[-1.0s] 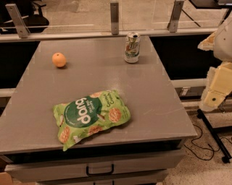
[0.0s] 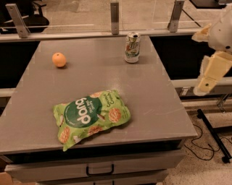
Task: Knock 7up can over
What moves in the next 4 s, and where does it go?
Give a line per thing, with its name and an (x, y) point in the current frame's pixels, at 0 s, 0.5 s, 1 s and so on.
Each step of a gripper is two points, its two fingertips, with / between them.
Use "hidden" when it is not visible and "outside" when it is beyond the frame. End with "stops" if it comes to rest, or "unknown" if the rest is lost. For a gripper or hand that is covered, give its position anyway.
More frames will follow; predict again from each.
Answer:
silver and green 7up can: (132, 48) (132, 48) (132, 48) (132, 48) (132, 48) (131, 48) (124, 54) (115, 62) (112, 65)
robot gripper: (198, 93)/(193, 38) (178, 70)/(180, 25) (156, 53)/(163, 16) (144, 52)/(154, 23) (133, 51)/(144, 31) (128, 55)/(136, 34) (123, 55)/(127, 31) (119, 53)/(118, 27) (132, 46)/(135, 14)

